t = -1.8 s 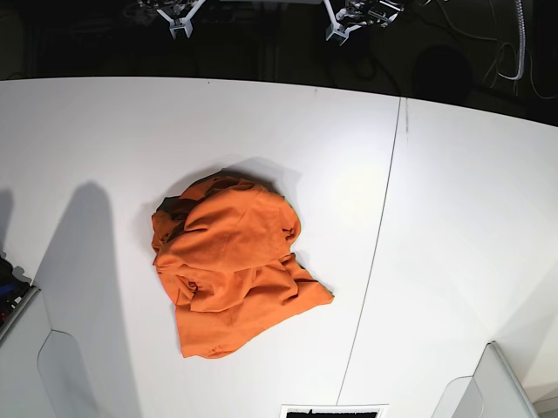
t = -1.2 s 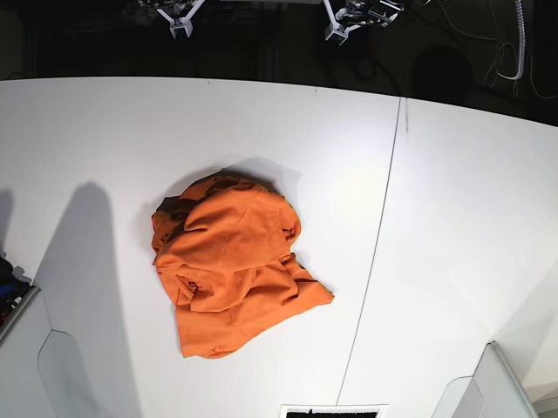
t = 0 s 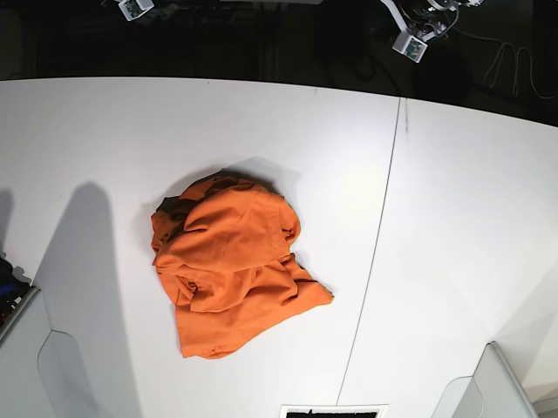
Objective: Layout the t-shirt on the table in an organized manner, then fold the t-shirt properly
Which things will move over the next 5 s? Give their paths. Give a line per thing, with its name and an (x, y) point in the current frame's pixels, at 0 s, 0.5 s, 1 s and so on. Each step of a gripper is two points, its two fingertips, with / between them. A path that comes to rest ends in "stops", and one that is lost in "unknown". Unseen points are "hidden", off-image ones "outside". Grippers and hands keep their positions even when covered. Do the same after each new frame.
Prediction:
orange t-shirt: (232, 261) (232, 261) (232, 261) (233, 263) (208, 261) (173, 244) (193, 232) (212, 234) (211, 235) (210, 235) (224, 240)
robot's left gripper: (371, 45)/(354, 35) (427, 150)/(399, 130) (316, 211)/(289, 181) (266, 228)/(249, 211) (322, 263)/(321, 262) (353, 274)/(352, 273) (355, 272)/(348, 267) (348, 254)/(331, 239) (286, 216)/(262, 192) (264, 208)/(255, 200) (337, 257)/(335, 256)
robot's right gripper: outside (157, 121)/(147, 126) (155, 222)/(131, 224) (159, 242)/(151, 242) (131, 281)/(130, 281) (80, 327)/(79, 327) (170, 380)/(169, 381) (165, 352)/(129, 350) (92, 229)/(64, 218) (119, 230)/(94, 219) (88, 256)/(86, 256)

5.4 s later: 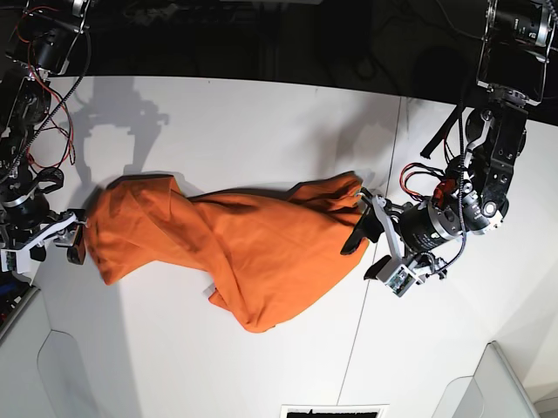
orange t-shirt: (235, 244) (235, 244) (237, 248) (243, 258) (252, 260) (266, 247) (266, 247) (269, 250) (289, 261) (283, 242) (281, 237)
robot's left gripper: (358, 274)/(333, 250) (342, 182)/(320, 156) (360, 213)/(333, 195) (371, 230)/(369, 229) (412, 257)/(404, 250) (409, 200)/(389, 184) (416, 199)/(396, 186) (405, 219)/(403, 218) (472, 287)/(470, 286) (463, 219)/(444, 208) (462, 227)/(436, 215)
robot's right gripper: (74, 269)/(41, 263) (110, 177)/(81, 171) (139, 204)/(113, 193) (132, 245)/(131, 245) (95, 285)/(64, 281) (143, 179)/(117, 175) (182, 203)/(152, 199) (197, 219)/(196, 219) (115, 278)/(107, 279) (105, 211)/(71, 210) (106, 206)/(79, 197)

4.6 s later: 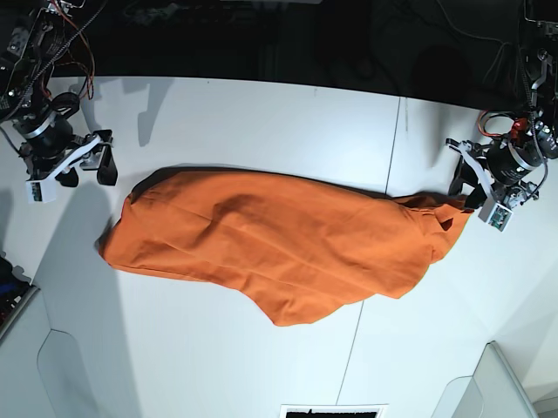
orange t-shirt: (281, 237) (281, 237) (281, 237) (281, 253) (288, 266) (292, 267) (292, 266) (295, 268) (293, 278) (268, 284) (260, 267)
robot's left gripper: (459, 211)/(439, 200) (464, 247)/(438, 236) (442, 287)/(418, 280) (385, 279)/(384, 278) (451, 351)/(446, 348) (443, 261)/(423, 251) (445, 292)/(423, 286) (453, 278)/(434, 275) (472, 314)/(470, 314) (503, 367)/(501, 366) (443, 303)/(421, 295)
robot's right gripper: (106, 194)/(73, 193) (105, 223)/(78, 212) (116, 266)/(92, 252) (150, 260)/(149, 260) (108, 316)/(83, 316) (124, 234)/(93, 232) (119, 244)/(88, 236) (142, 263)/(120, 257) (106, 291)/(104, 291) (58, 292)/(57, 292) (94, 298)/(73, 290)

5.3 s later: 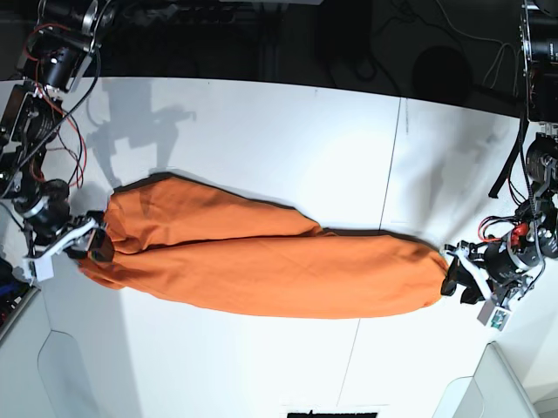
orange t-shirt: (255, 257) (255, 257) (255, 257) (255, 258) (258, 257) (265, 255) (269, 252) (272, 249) (273, 247) stops
robot's left gripper: (455, 305)/(433, 296) (448, 243)/(426, 233) (443, 242)/(422, 234) (431, 258)/(409, 254) (419, 256)/(397, 252) (439, 302)/(438, 302) (434, 315)/(433, 315) (424, 305)/(407, 300) (409, 265)/(394, 253) (409, 271)/(393, 260) (371, 250)/(369, 249)
robot's right gripper: (103, 272)/(81, 267) (143, 182)/(122, 177) (164, 200)/(156, 197) (166, 203)/(157, 200) (166, 202)/(158, 199) (154, 203)/(153, 203) (117, 228)/(117, 228) (115, 230)/(114, 230) (114, 228)/(113, 228) (126, 214)/(126, 214) (127, 211)/(127, 211)

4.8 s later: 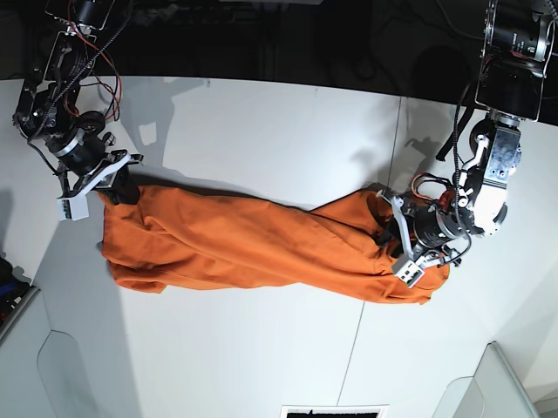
orange t-shirt: (270, 244) (272, 244) (264, 214) (259, 188) (259, 187) (259, 187) (259, 187) (230, 182) (200, 175) stops
robot's left gripper: (385, 259)/(370, 247) (403, 275)/(402, 274) (339, 158)/(338, 156) (291, 103)/(286, 74) (291, 110)/(286, 80) (288, 101)/(284, 80) (284, 111)/(277, 74) (266, 99)/(260, 61) (300, 175)/(284, 143) (361, 171)/(345, 148) (352, 168)/(337, 145)
robot's right gripper: (128, 208)/(128, 208) (127, 211)/(126, 210) (118, 209)/(117, 209) (122, 212)/(107, 211) (63, 234)/(48, 229) (109, 253)/(91, 249) (180, 240)/(162, 241) (98, 288)/(80, 286) (138, 262)/(120, 263) (251, 182)/(233, 193) (295, 116)/(281, 134)

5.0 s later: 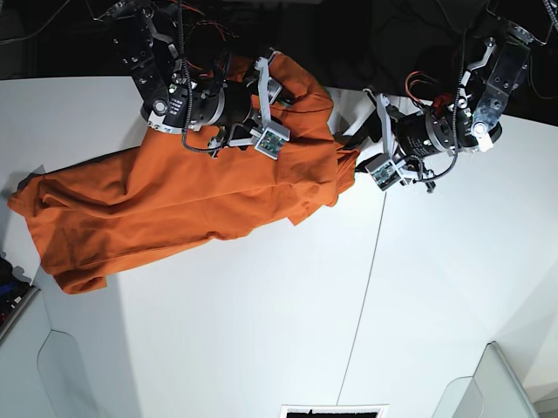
orange t-shirt: (198, 175) (208, 201) (219, 226) (236, 229) (242, 230) (242, 230) (242, 230) (255, 249) (248, 227) (244, 213) (244, 212)
robot's left gripper: (350, 167)/(336, 146) (344, 181)/(342, 179) (365, 348)/(363, 346) (375, 339)/(360, 326) (362, 261)/(351, 244) (323, 156)/(312, 138) (339, 166)/(324, 145) (385, 227)/(384, 225) (388, 192)/(387, 190) (394, 174)/(386, 162) (386, 190)/(378, 179)
robot's right gripper: (295, 115)/(281, 134) (282, 147)/(281, 148) (295, 147)/(295, 148) (321, 125)/(301, 152) (211, 211)/(182, 224) (101, 173)/(77, 169) (106, 189)/(87, 180) (103, 245)/(103, 244) (90, 185)/(89, 185) (54, 175)/(35, 173) (61, 227)/(42, 220)

